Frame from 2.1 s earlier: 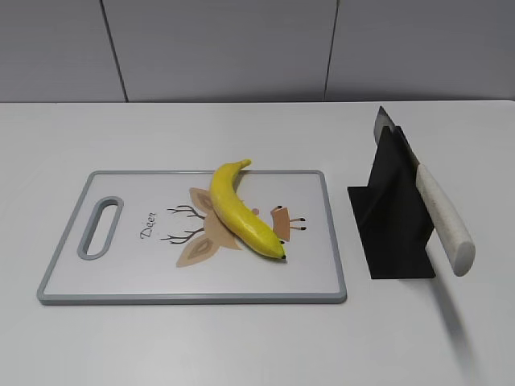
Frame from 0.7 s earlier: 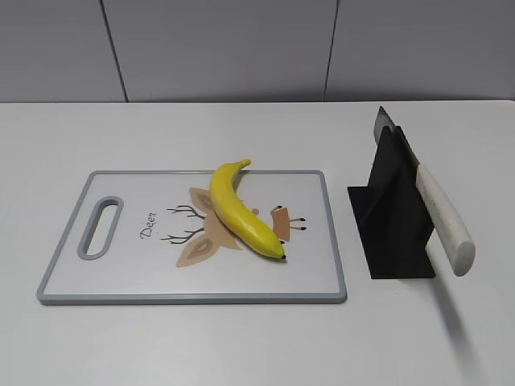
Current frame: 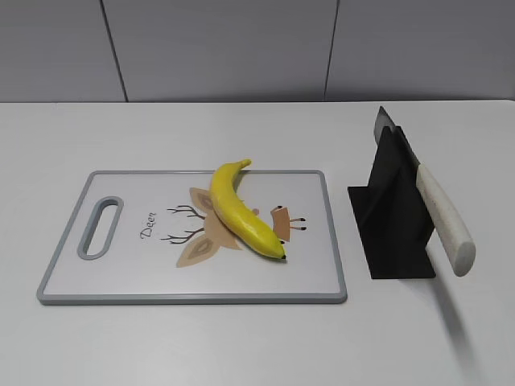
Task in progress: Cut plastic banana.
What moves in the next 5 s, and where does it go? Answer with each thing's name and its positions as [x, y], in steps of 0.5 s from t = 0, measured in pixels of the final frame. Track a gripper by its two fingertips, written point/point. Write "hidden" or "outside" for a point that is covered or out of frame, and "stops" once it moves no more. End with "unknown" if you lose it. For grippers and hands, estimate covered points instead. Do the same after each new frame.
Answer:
white-handled knife: [426, 187] [426, 187] [426, 187] [431, 184] [436, 181] [421, 163] [394, 135] [360, 114] [304, 122] [266, 129] [262, 133]
robot's left gripper: outside outside outside outside outside outside outside outside [26, 80]/[47, 124] [163, 102]/[164, 140] [178, 124]/[179, 149]
robot's right gripper: outside outside [449, 228]/[499, 225] [411, 248]/[455, 245] [427, 243]/[444, 242] [456, 200]/[475, 199] [448, 163]/[463, 158] [389, 140]/[396, 130] [337, 138]/[339, 128] [318, 141]/[318, 131] [306, 140]/[307, 130]

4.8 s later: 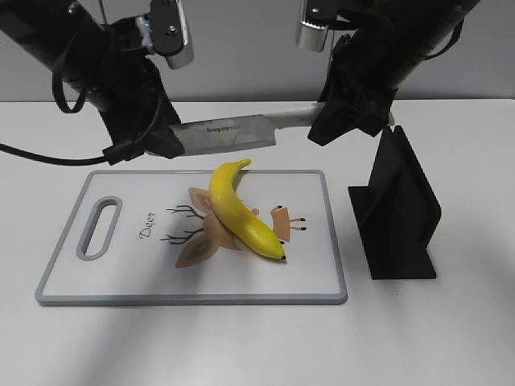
white-handled knife: [264, 130] [260, 138] [258, 158] [259, 176] [260, 156] [267, 130] [304, 120] [340, 91] [382, 62] [426, 46] [451, 90]
robot's left gripper: [177, 122]/[177, 157] [178, 149]/[177, 152] [183, 167]/[183, 168] [193, 191]/[193, 192] [188, 173]/[188, 173] [182, 125]/[182, 139] [172, 76]/[183, 123] [93, 12]/[123, 47] outside/[18, 98] outside outside
robot's right gripper: [314, 141]/[314, 131] [309, 146]/[309, 136] [309, 167]/[309, 158] [312, 200]/[312, 191] [313, 178]/[313, 168] [322, 143]/[322, 133] [349, 135]/[351, 126] [372, 111]/[379, 104] [386, 93]/[399, 91] [457, 55]/[474, 54] [446, 123]/[464, 123]

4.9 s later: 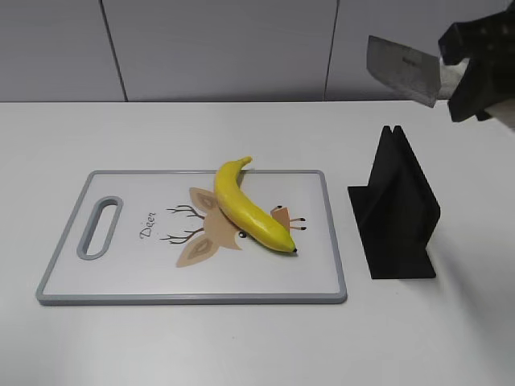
white-handled knife: [451, 84] [449, 119] [437, 150] [431, 155] [432, 152] [439, 149] [444, 150] [432, 170] [425, 176] [424, 180] [424, 182]
robot's right gripper: [455, 112]/[474, 113] [443, 147]/[462, 147] [432, 177]/[451, 178] [425, 197]/[443, 198] [428, 188]/[446, 189] [436, 186]/[454, 186] [442, 178]/[460, 179] [430, 197]/[448, 197] [421, 205]/[438, 204] [403, 174]/[462, 172] [435, 192]/[485, 164]

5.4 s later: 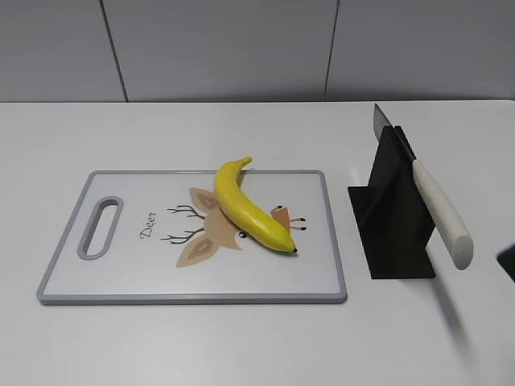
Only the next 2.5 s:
robot's right gripper: [508, 251]/outside outside outside stops

